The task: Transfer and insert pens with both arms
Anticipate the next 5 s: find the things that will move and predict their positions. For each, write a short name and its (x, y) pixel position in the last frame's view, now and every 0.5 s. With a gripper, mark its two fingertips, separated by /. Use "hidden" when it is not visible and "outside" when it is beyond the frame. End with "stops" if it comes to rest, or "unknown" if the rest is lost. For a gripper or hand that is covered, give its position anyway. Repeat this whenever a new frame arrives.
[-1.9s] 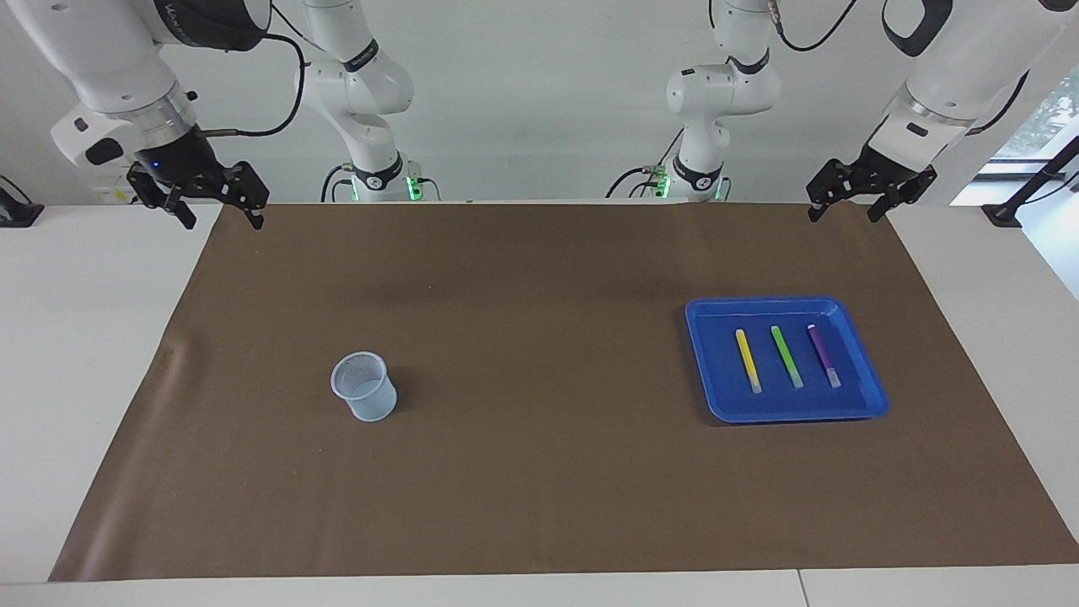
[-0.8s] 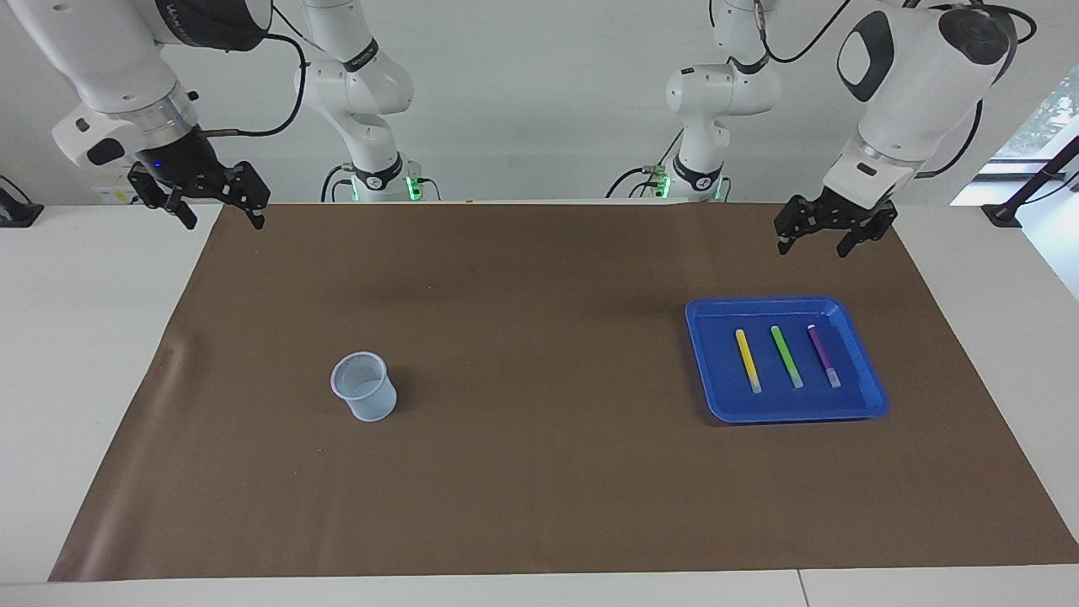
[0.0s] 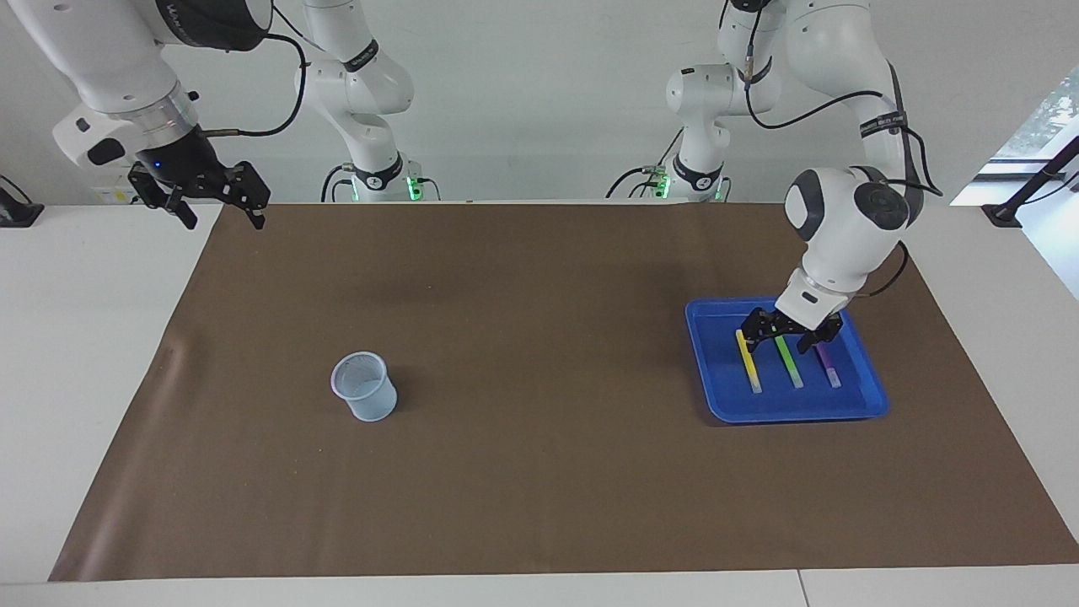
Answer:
yellow pen: (749, 361) (749, 361) (750, 360) (754, 353) (733, 331) (644, 318) (574, 304) (527, 293) (494, 282) (486, 280) (486, 280)
robot's left gripper: (752, 349)/(799, 350) (736, 368)/(779, 370) (740, 371)/(763, 372) (755, 366)/(763, 366) (738, 344)/(745, 342) (647, 330)/(651, 324) (576, 316)/(578, 310) (534, 305)/(536, 299) (496, 293)/(497, 287) stops
robot's right gripper: (195, 224)/(258, 225) (195, 224)/(258, 225) (195, 224)/(258, 225) (195, 224)/(258, 225) (195, 224)/(258, 225) (233, 228)/(292, 223) (343, 230)/(387, 212) (403, 245)/(433, 225) (446, 262)/(473, 247) (452, 264)/(473, 253) (457, 264)/(472, 256)

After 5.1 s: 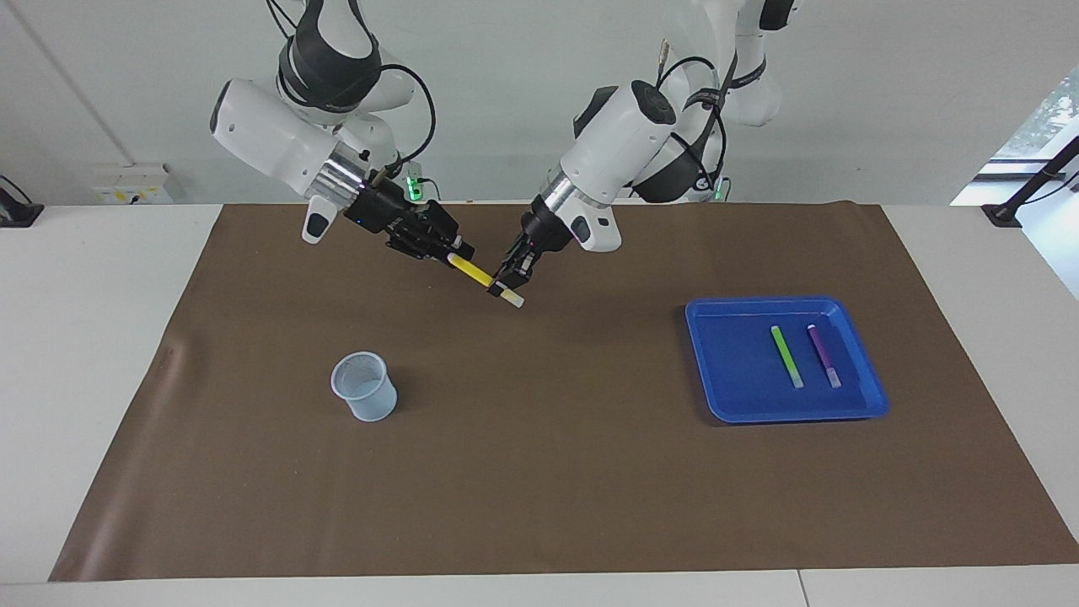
yellow pen: (486, 280) (486, 281) (463, 277) (373, 285) (354, 312) (351, 342) (348, 357) (354, 358) (354, 360) stops
green pen: (786, 356) (786, 356) (786, 356) (786, 356) (786, 356) (786, 356) (786, 356) (786, 356) (786, 356) (777, 349) (736, 346)
robot's left gripper: (492, 293)/(494, 287) (494, 295)/(495, 289) (497, 306)/(510, 286) (565, 343)/(591, 322) (687, 360)/(724, 352) (753, 353)/(798, 354) (775, 354)/(820, 356) (766, 364)/(807, 366) (781, 369)/(794, 369) (779, 362)/(786, 361) (748, 358)/(754, 354)
robot's right gripper: (457, 264)/(471, 256) (461, 263)/(466, 261) (442, 262)/(448, 259) (344, 258)/(354, 256) (315, 294)/(326, 292) (322, 327)/(333, 324) (330, 344)/(340, 341) (340, 346)/(350, 343) (342, 349)/(352, 346) (340, 353)/(350, 350) (325, 357)/(366, 345)

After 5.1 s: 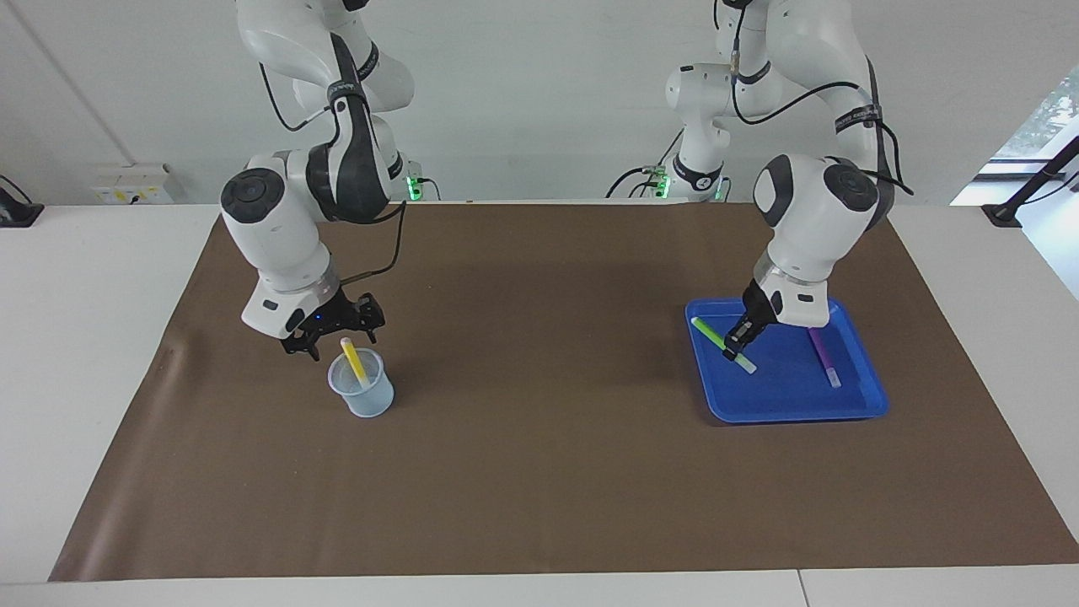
green pen: (723, 346) (643, 337) (577, 330) (523, 322) (524, 324) (524, 325) (521, 326) (504, 329) (418, 338) (347, 362) (342, 366)
robot's left gripper: (731, 358)/(736, 353) (653, 350)/(655, 344) (585, 342)/(585, 336) (533, 333)/(533, 326) (535, 336)/(534, 330) (535, 337)/(534, 331) (534, 337)/(533, 331) (536, 345)/(538, 324) (578, 353)/(600, 329) (677, 360)/(714, 350) (774, 360)/(819, 359)
robot's right gripper: (320, 356)/(370, 341) (368, 338)/(416, 316) (427, 327)/(455, 307) (484, 325)/(510, 311) (488, 320)/(510, 309) (498, 317)/(507, 313) (501, 316)/(507, 313) (490, 319)/(497, 316) (387, 333)/(397, 330) (333, 355)/(345, 352) (328, 354)/(339, 351)

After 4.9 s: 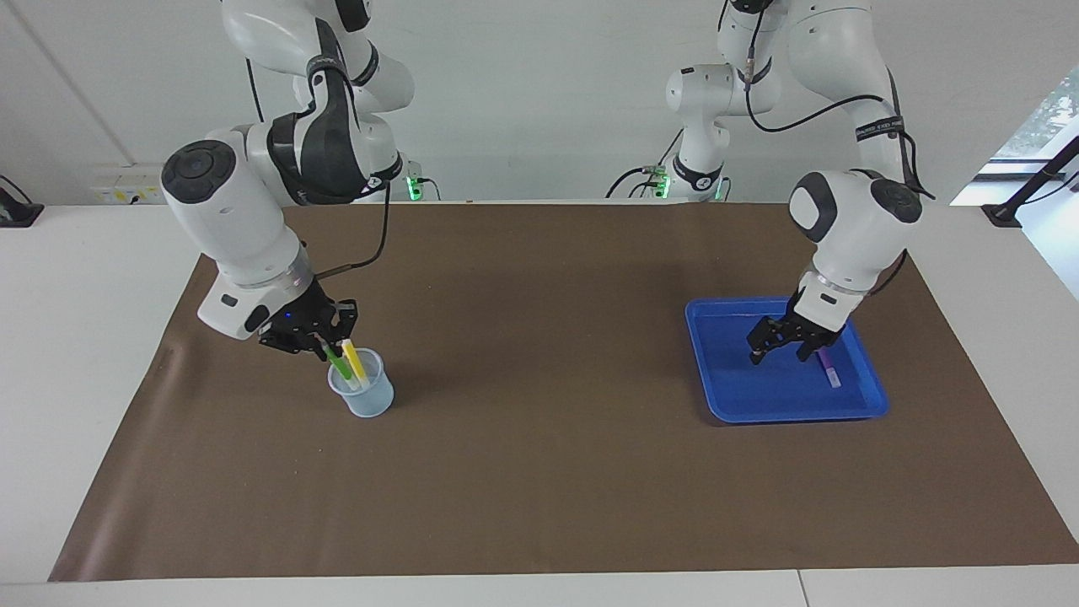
green pen: (342, 366) (342, 366) (345, 372) (348, 376) (351, 378) (362, 378) stops
purple pen: (823, 356) (823, 356) (823, 356) (822, 356) (815, 354) (787, 344) (705, 332) (606, 324) (551, 325) (530, 327) (527, 327)
robot's left gripper: (755, 362)/(798, 359) (799, 358)/(844, 360) (799, 363)/(842, 363) (806, 364)/(838, 364) (819, 366)/(826, 366) (802, 356)/(809, 354) (712, 345)/(716, 341) (608, 337)/(611, 331) (546, 331)/(546, 325) (537, 339)/(537, 333) (533, 338)/(532, 333)
robot's right gripper: (326, 356)/(337, 353) (326, 352)/(337, 349) (332, 366)/(343, 363) (337, 371)/(348, 368) (337, 373)/(349, 369) (315, 376)/(366, 361) (355, 363)/(405, 343) (424, 340)/(458, 324) (462, 335)/(492, 321) (477, 314)/(504, 299) (488, 318)/(510, 307)

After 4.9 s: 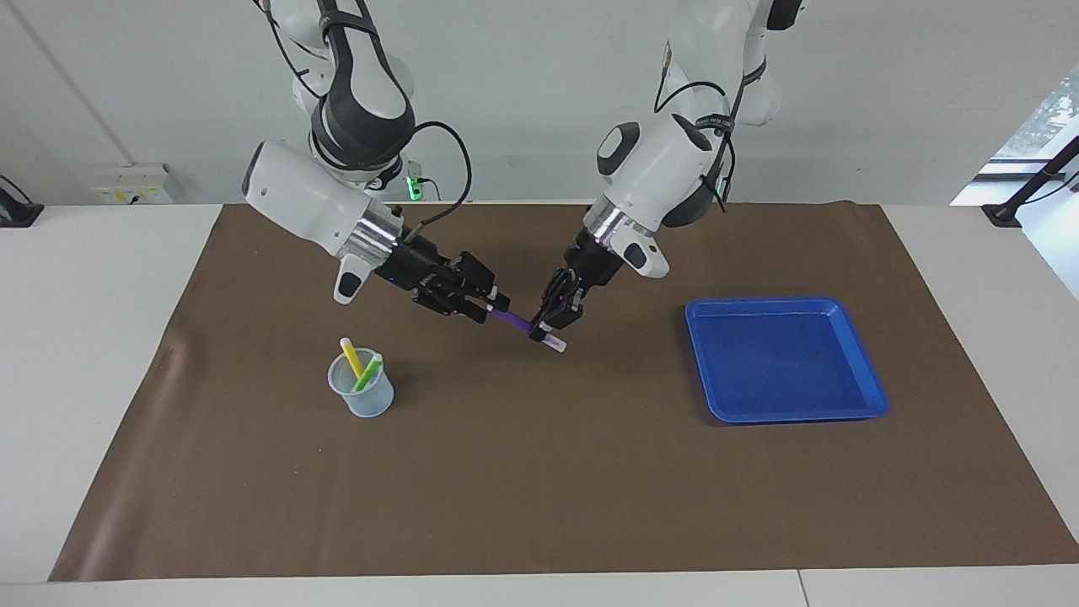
purple pen: (528, 327) (526, 327) (526, 328) (525, 329) (485, 329) (384, 336) (336, 356) (341, 360) (347, 365) (350, 373) (351, 376)
robot's left gripper: (535, 339)/(534, 334) (532, 338)/(531, 332) (532, 338)/(531, 332) (533, 339)/(532, 334) (536, 348)/(541, 328) (594, 356)/(618, 336) (681, 351)/(719, 339) (768, 303)/(812, 300) (800, 242)/(851, 241) (810, 215)/(863, 216) (816, 205)/(870, 206)
robot's right gripper: (484, 318)/(506, 307) (491, 318)/(512, 308) (494, 317)/(513, 308) (501, 316)/(508, 313) (472, 316)/(479, 312) (349, 331)/(361, 326) (317, 345)/(328, 340) (327, 354)/(338, 349) (335, 359)/(346, 354) (324, 360)/(357, 346) (277, 310)/(337, 285)

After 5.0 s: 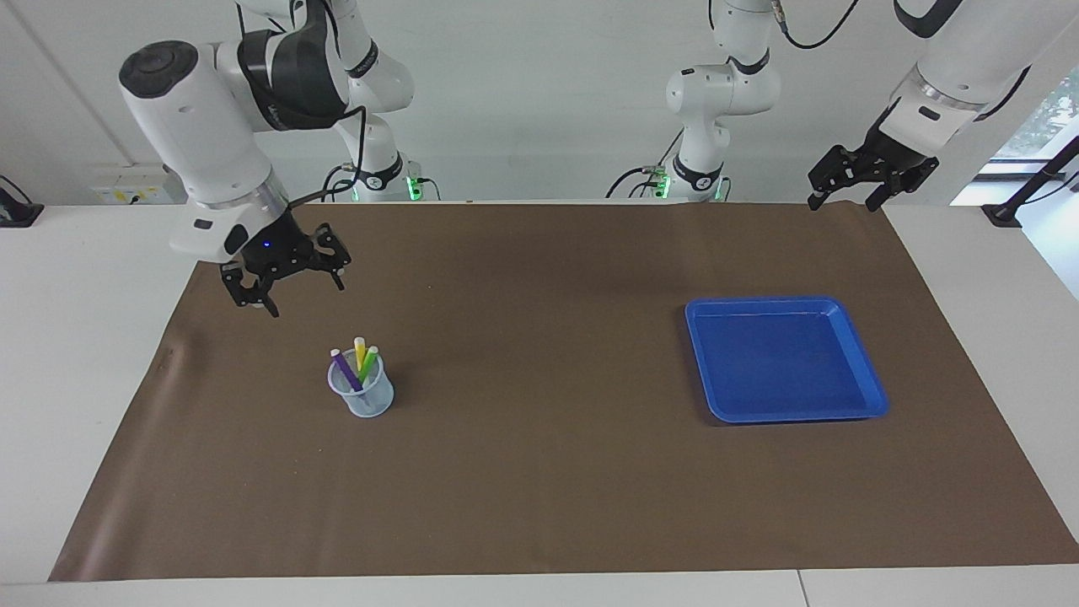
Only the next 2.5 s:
robot's right gripper: (277, 311)/(337, 286) (223, 256)/(290, 238) (202, 229)/(270, 217) (205, 210)/(270, 206) (200, 218)/(264, 216) (212, 220)/(275, 215)

